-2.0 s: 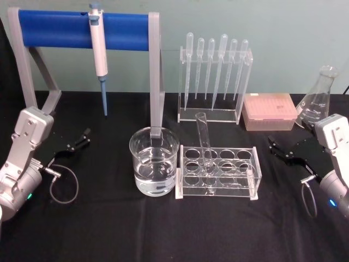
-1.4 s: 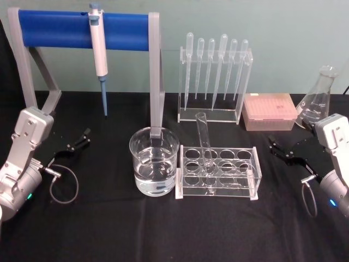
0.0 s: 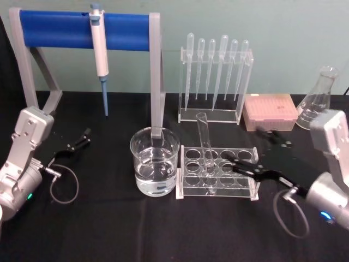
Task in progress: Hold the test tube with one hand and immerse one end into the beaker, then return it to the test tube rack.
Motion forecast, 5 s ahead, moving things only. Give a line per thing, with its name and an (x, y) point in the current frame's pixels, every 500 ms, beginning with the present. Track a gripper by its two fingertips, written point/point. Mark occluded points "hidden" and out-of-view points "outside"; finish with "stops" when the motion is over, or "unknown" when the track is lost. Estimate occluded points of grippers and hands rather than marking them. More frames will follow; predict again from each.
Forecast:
clear glass test tube: (207, 153) (207, 153) (207, 153) (207, 151) (212, 138) (222, 118) stops
robot's right gripper: (227, 157)/(254, 133) (191, 151)/(213, 128) (189, 147)/(206, 129) (195, 141)/(202, 133) (203, 121)/(209, 116) (209, 103)/(217, 97) stops

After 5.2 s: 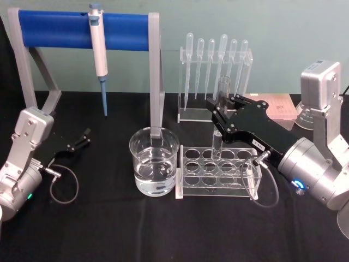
clear glass test tube: (220, 119) (220, 119) (220, 119) (220, 119) (220, 119) (220, 119) (208, 114) (179, 102) (156, 105) (152, 127) (155, 138)
robot's right gripper: (210, 105)/(217, 99) (210, 105)/(217, 99) (210, 105)/(217, 99) (210, 105)/(217, 99) (210, 105)/(217, 99) (210, 105)/(217, 99) (210, 104)/(217, 99) (174, 84)/(181, 78) (140, 89)/(147, 84) (142, 116)/(149, 111) (144, 124)/(151, 119)

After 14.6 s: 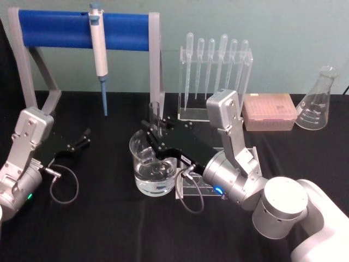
clear glass test tube: (155, 140) (155, 140) (155, 140) (156, 119) (186, 100) (207, 106) (211, 122) (215, 138) (214, 146) (213, 152) (221, 160)
robot's right gripper: (145, 126)/(152, 121) (145, 126)/(152, 121) (145, 126)/(152, 121) (143, 106)/(150, 101) (171, 76)/(180, 70) (210, 98)/(218, 93) (208, 114)/(215, 110) (207, 123)/(214, 119) (206, 133)/(213, 128) (202, 140)/(213, 134) (209, 163)/(234, 149)

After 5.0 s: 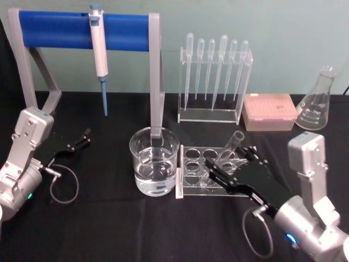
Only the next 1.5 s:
robot's right gripper: (209, 163)/(234, 149) (247, 175)/(280, 159) (275, 153)/(310, 143) (270, 148)/(303, 137)

